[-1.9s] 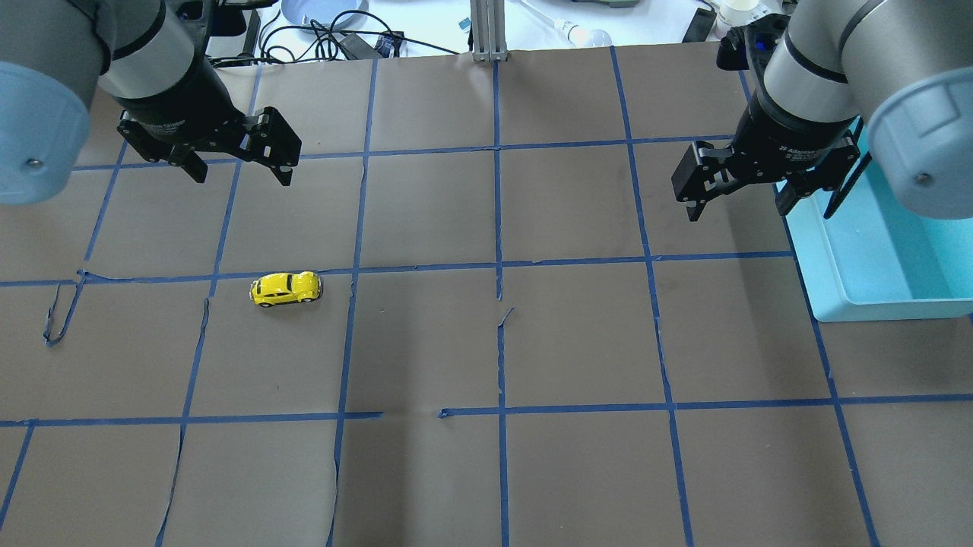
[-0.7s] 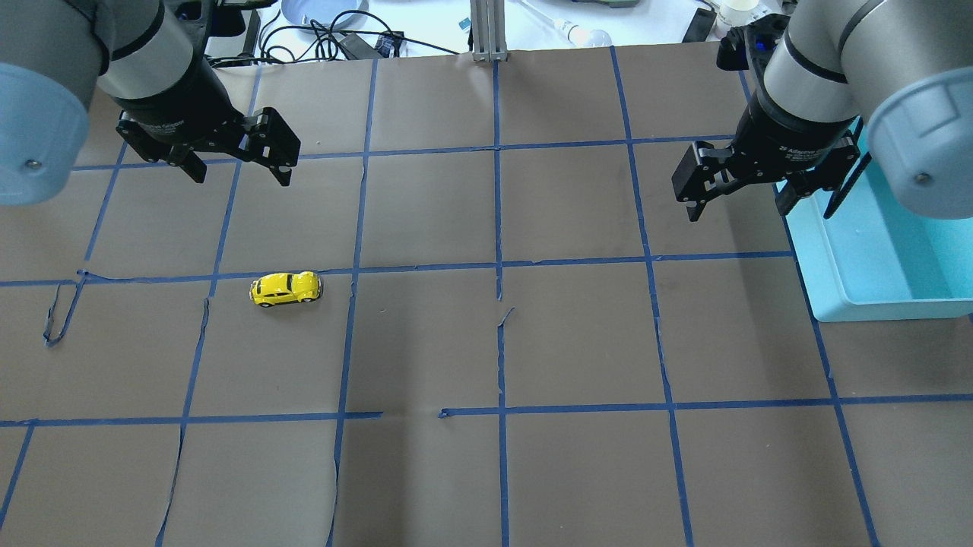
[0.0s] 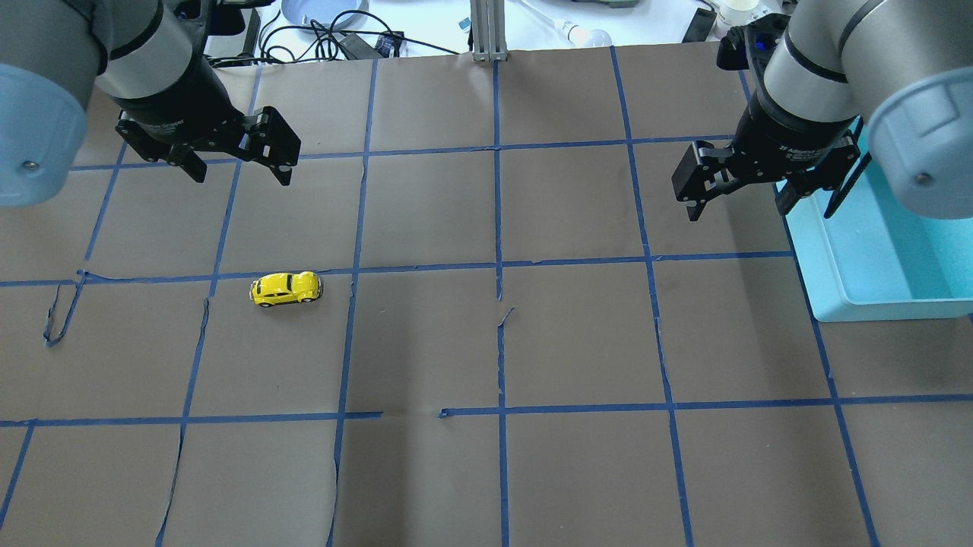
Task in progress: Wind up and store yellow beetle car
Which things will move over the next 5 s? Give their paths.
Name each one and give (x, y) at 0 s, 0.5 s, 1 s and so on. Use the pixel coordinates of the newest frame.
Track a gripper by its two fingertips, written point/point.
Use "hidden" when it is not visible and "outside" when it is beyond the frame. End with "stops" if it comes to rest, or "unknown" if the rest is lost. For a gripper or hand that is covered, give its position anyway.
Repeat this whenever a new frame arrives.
robot's left gripper: (207, 176)/(286, 178) (205, 179)/(283, 180) (204, 177)/(282, 180) (218, 163)/(285, 186) (262, 186)/(296, 230) (275, 202)/(286, 248) (290, 231)/(286, 276) (287, 256)/(284, 298) (287, 265)/(286, 305) (288, 265)/(286, 300) (287, 273)/(285, 296)

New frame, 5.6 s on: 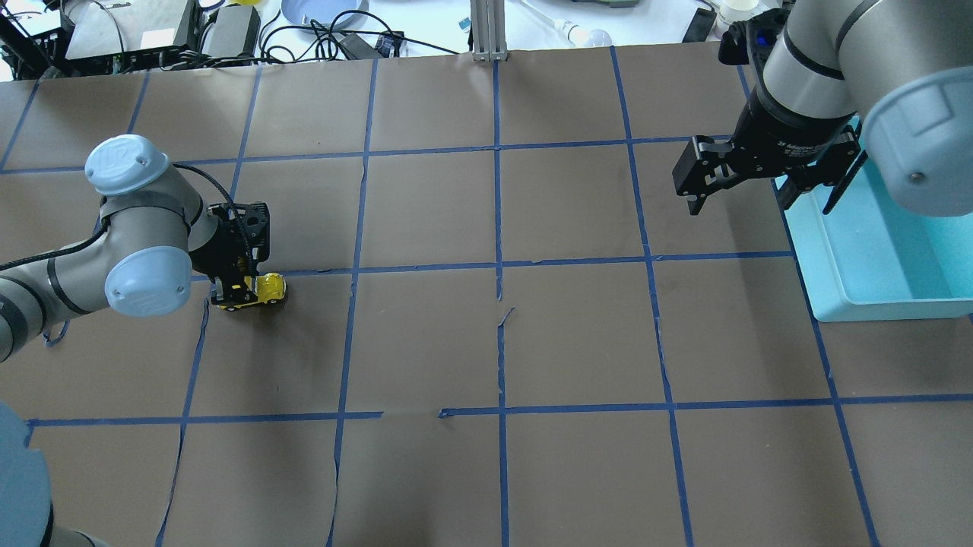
yellow beetle toy car: (251, 292) (231, 293) (231, 291) (302, 279) (425, 258) (566, 233) (610, 226) stops
robot's left gripper: (254, 277)/(254, 299) (233, 279)/(232, 302) (226, 277)/(224, 301) (222, 262)/(218, 308) (220, 247)/(220, 295) (241, 181)/(257, 225) (260, 128)/(302, 160) (248, 122)/(316, 133) (232, 135)/(308, 134) (214, 156)/(291, 151) (209, 158)/(286, 152)
robot's right gripper: (695, 208)/(777, 204) (696, 208)/(778, 203) (696, 209)/(778, 204) (696, 209)/(778, 204) (696, 209)/(778, 204) (696, 210)/(778, 205) (695, 215)/(773, 207) (687, 207)/(743, 171) (676, 204)/(696, 153) (652, 213)/(647, 163) (626, 225)/(608, 180)

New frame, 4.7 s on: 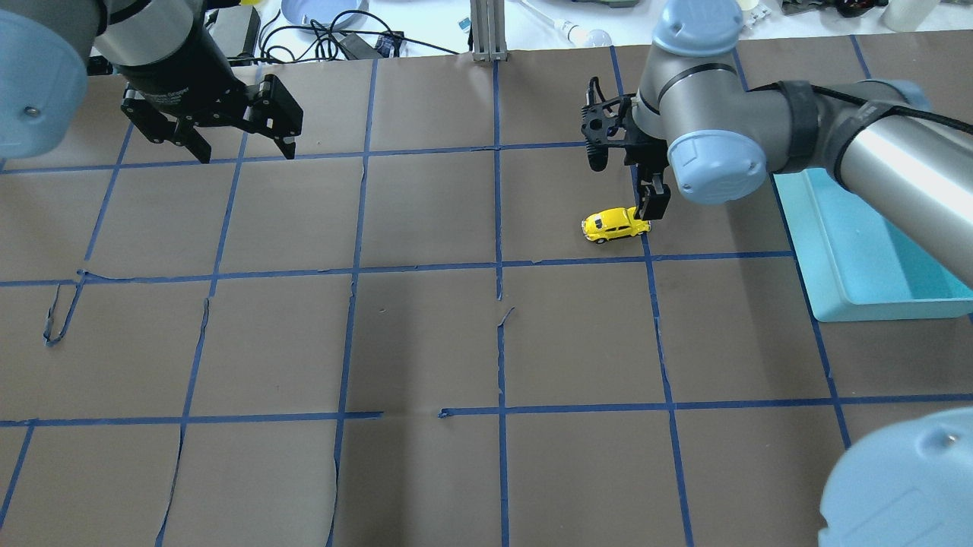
yellow beetle toy car: (616, 225) (616, 225) (616, 225) (616, 225) (620, 220) (655, 165) (738, 159) (832, 167) (889, 184) (874, 215) (870, 234)
robot's right gripper: (638, 217)/(627, 169) (624, 228)/(605, 184) (623, 238)/(605, 195) (624, 243)/(608, 206) (626, 231)/(617, 210) (657, 174)/(649, 151) (771, 125)/(764, 99) (889, 153)/(881, 127) (893, 197)/(884, 174) (877, 229)/(869, 207) (876, 244)/(869, 221)

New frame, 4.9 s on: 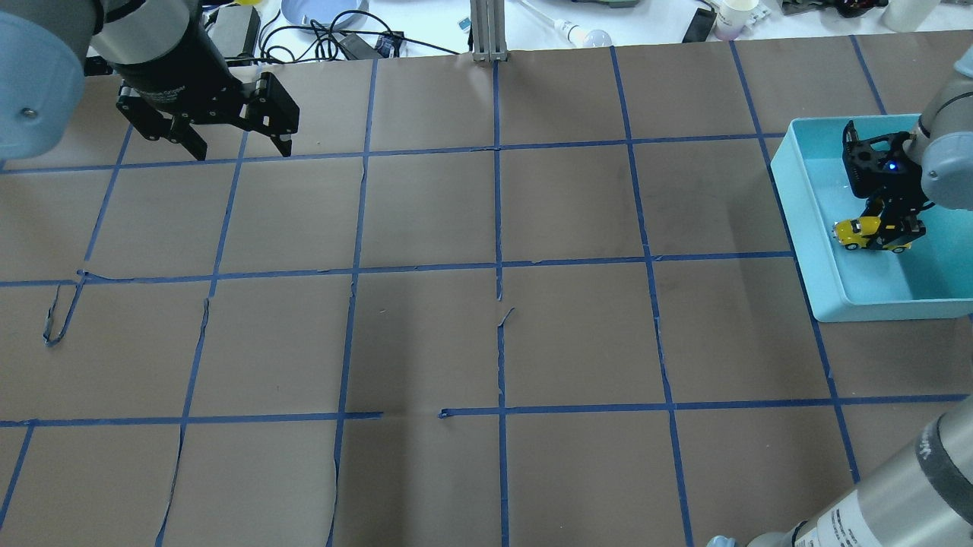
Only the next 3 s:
robot's right gripper: (876, 244)/(869, 222) (894, 233)/(885, 188) (935, 201)/(958, 153) (919, 185)/outside (813, 159)/(893, 158) (725, 171)/(805, 162) (693, 196)/(771, 182)

